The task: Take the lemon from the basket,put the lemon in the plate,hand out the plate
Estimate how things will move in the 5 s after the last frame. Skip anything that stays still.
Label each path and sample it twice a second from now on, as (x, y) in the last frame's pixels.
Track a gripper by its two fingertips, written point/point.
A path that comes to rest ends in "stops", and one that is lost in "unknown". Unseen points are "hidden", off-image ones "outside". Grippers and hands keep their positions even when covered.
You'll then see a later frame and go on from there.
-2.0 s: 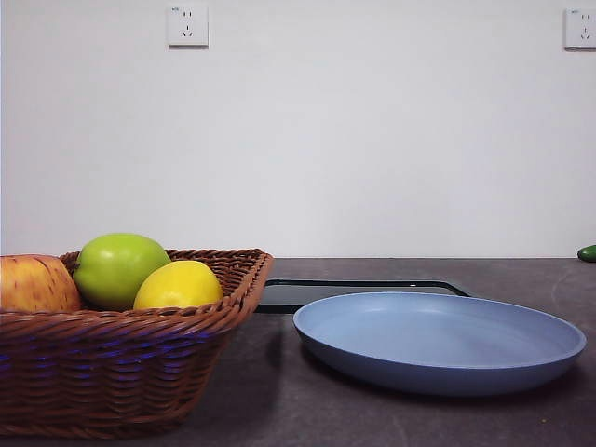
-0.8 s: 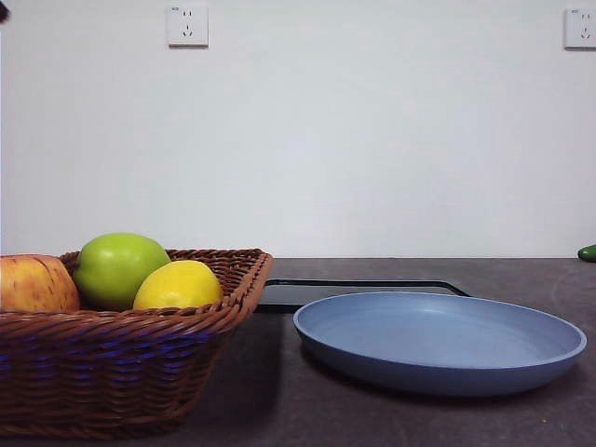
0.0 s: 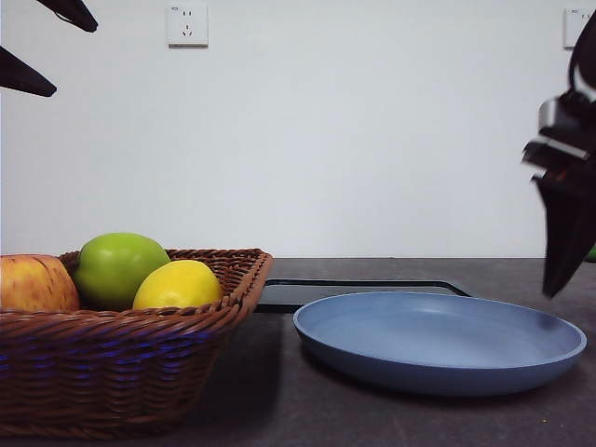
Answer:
yellow lemon: (178, 296) (178, 296) (178, 296) (178, 296) (174, 296) (170, 256) (342, 107) (415, 123) (428, 141) (441, 177) (367, 215)
blue plate: (440, 343) (440, 342) (449, 310) (457, 212) (459, 215) (460, 216) (445, 203) (431, 198) (424, 180) (431, 217) (401, 233)
left gripper: (54, 91)/(95, 28) (54, 91)/(95, 28) (51, 104)/(96, 47) (107, 226)/(173, 180) (131, 287)/(208, 270) (138, 249)/(211, 251) (311, 122)/(381, 89) (375, 144)/(464, 112) (375, 140)/(462, 112) (370, 123)/(453, 75) outside
right gripper: (548, 296)/(594, 312) (531, 336)/(583, 355) (550, 292)/(565, 305) (563, 198)/(577, 212) (567, 200)/(580, 214) (568, 201)/(581, 215) (556, 200)/(571, 213) (552, 191)/(566, 204) (555, 177)/(569, 190) (545, 204)/(558, 215) (488, 219)/(499, 226)

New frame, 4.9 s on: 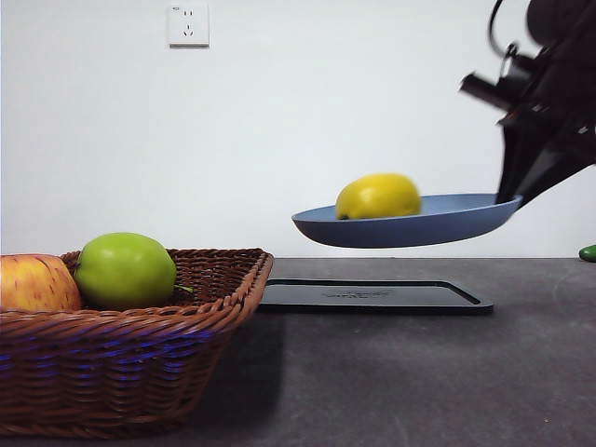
yellow lemon: (378, 201) (338, 249) (322, 267) stops
blue plate: (407, 221) (385, 264) (377, 280) stops
right gripper: (498, 204)/(510, 211) (463, 256)/(471, 263) (451, 235)/(474, 249) (466, 113)/(571, 98) outside (481, 40)/(594, 23) (501, 84)/(594, 72) (504, 90)/(594, 79) stops

